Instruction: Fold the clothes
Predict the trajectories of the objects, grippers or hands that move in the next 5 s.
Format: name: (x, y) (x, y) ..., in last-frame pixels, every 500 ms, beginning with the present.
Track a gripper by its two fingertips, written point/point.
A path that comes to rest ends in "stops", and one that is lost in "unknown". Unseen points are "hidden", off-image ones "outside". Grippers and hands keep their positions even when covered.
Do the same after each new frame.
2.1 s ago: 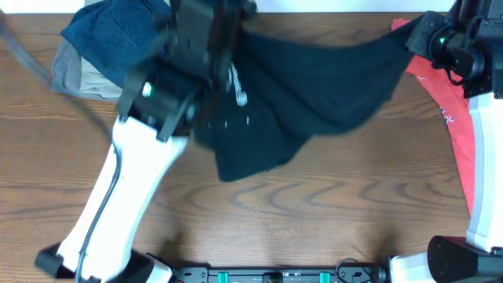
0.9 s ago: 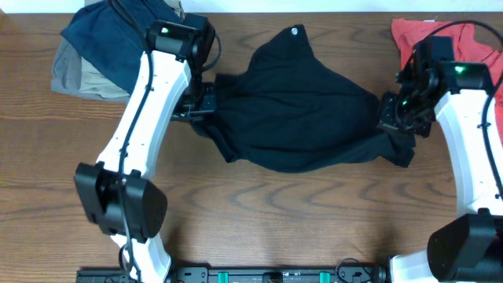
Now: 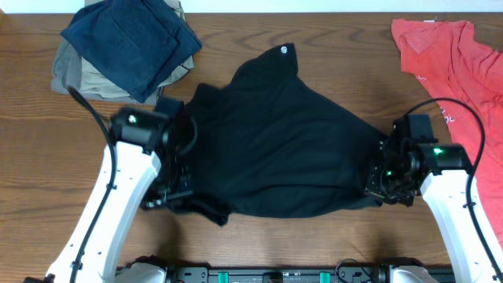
robot's left gripper: (179, 197)/(180, 196) (195, 234)/(196, 233) (169, 219)/(206, 205) (183, 162)/(216, 150) (200, 144)/(220, 139) (200, 149)/(224, 142) stops
robot's right gripper: (366, 191)/(369, 192) (355, 184)/(375, 192) (365, 162)/(403, 178) (371, 146)/(399, 158) (372, 144)/(398, 157) (383, 152)/(416, 171) (393, 160)/(399, 163) (403, 141)/(403, 141) (429, 74)/(432, 76) (410, 80)/(444, 102) (392, 134)/(414, 146)

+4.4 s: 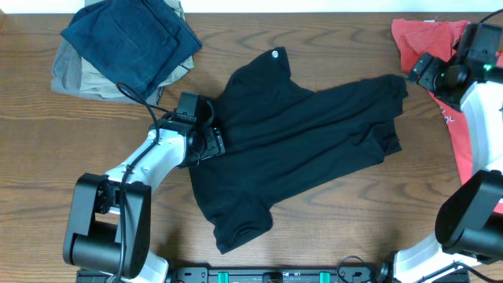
black t-shirt: (282, 144) (282, 144) (282, 144) (284, 145) (286, 146) (295, 152) (299, 155) (299, 155) (299, 155) (287, 154) (281, 152)
robot's left gripper: (199, 149)/(225, 141) (198, 150)/(225, 142) (198, 150)/(225, 143) (198, 151)/(225, 143) (196, 155)/(226, 146) (191, 152)/(224, 144) (195, 131)/(229, 124) (210, 129)/(232, 122) (224, 127)/(225, 126) (201, 123)/(201, 123) (177, 120)/(179, 119)
robot's right gripper: (414, 73)/(447, 94) (394, 125)/(425, 143) (380, 144)/(391, 150) (400, 153)/(400, 153) (425, 170)/(425, 170) (437, 194)/(450, 213) (417, 158)/(436, 180) (397, 147)/(397, 147) (373, 153)/(373, 153) (361, 159)/(361, 159) (358, 146)/(361, 148)

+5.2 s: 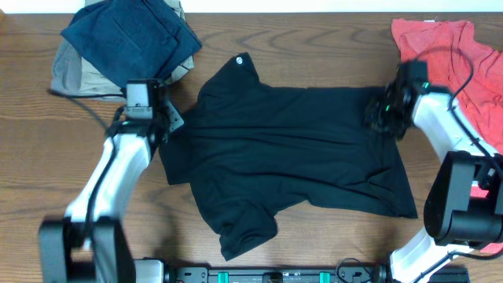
robot's left gripper: (165, 111)/(179, 104) (197, 155)/(206, 152) (222, 181)/(223, 181) (217, 200)/(218, 200) (216, 219)/(217, 219) (208, 229)/(209, 229) (208, 223)/(209, 223) (208, 221)/(209, 221) stops
robot's right gripper: (364, 123)/(372, 128) (368, 91)/(378, 96) (366, 101)/(369, 102) (368, 93)/(371, 94) (382, 88)/(385, 90) (395, 73)/(398, 75) (363, 99)/(365, 100) (372, 91)/(372, 91) (379, 76)/(379, 76) (400, 51)/(434, 64) (411, 57)/(450, 76)

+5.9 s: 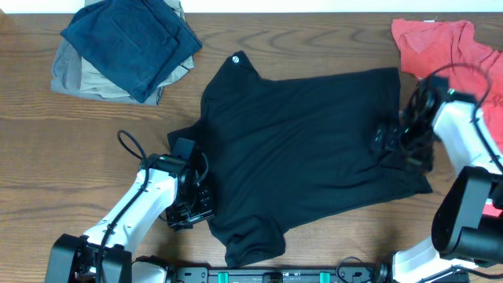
black t-shirt: (292, 153) (292, 153) (292, 153) (296, 155) (296, 155) (296, 155) (304, 157) (307, 158) (310, 159) stops
robot's left gripper: (200, 220)/(220, 213) (200, 220)/(220, 213) (201, 219)/(220, 213) (201, 219)/(220, 213) (201, 219)/(220, 213) (201, 219)/(220, 213) (201, 219)/(220, 213) (210, 215)/(215, 214) (202, 204)/(236, 194) (224, 227)/(260, 224) (222, 238)/(255, 232)
robot's right gripper: (372, 152)/(407, 167) (376, 164)/(390, 170) (403, 171)/(403, 171) (427, 185)/(427, 185) (412, 177)/(447, 200) (402, 184)/(433, 209) (418, 189)/(441, 221) (424, 195)/(447, 228) (431, 177)/(455, 213) (419, 174)/(444, 207) (419, 173)/(445, 206)

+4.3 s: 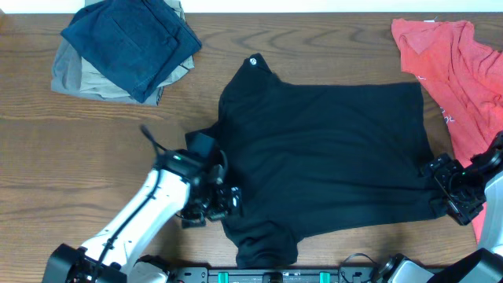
black t-shirt: (311, 160) (311, 160) (311, 160) (311, 160) (311, 160) (311, 160) (312, 161) (312, 161) (312, 151) (311, 137) (309, 131)
robot's left gripper: (214, 217)/(249, 212) (225, 234)/(259, 230) (227, 238)/(252, 232) (240, 235)/(240, 235) (242, 226)/(243, 226) (241, 225)/(242, 225) (241, 225)/(242, 225) (241, 224)/(241, 224) (231, 189)/(232, 189) (213, 170)/(214, 170) (201, 151)/(202, 151)
robot's right gripper: (422, 175)/(446, 209) (419, 173)/(445, 206) (419, 173)/(444, 206) (427, 177)/(452, 211) (442, 189)/(460, 225) (440, 199)/(453, 231) (441, 205)/(444, 213) (443, 214)/(443, 214) (448, 203)/(448, 203) (452, 191)/(452, 191) (441, 154)/(441, 154)

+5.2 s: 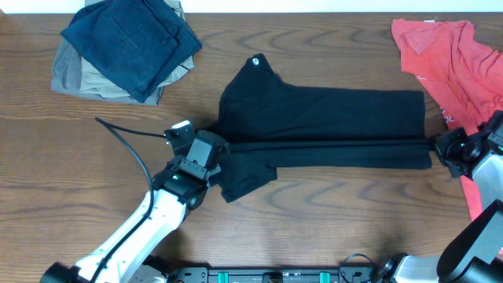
robot's left gripper: (200, 147)/(201, 147) (203, 132)/(204, 131) (203, 131)/(205, 130) (197, 133)/(206, 129) (196, 163)/(229, 158) (218, 193)/(249, 188) (227, 184)/(252, 182) (240, 177)/(246, 177) (246, 166)/(247, 166) (248, 136)/(249, 136) (239, 110)/(240, 110)
robot's right gripper: (439, 145)/(439, 145) (434, 133)/(434, 133) (430, 127)/(430, 127) (405, 113)/(428, 139) (408, 116)/(435, 142) (393, 125)/(419, 151) stops

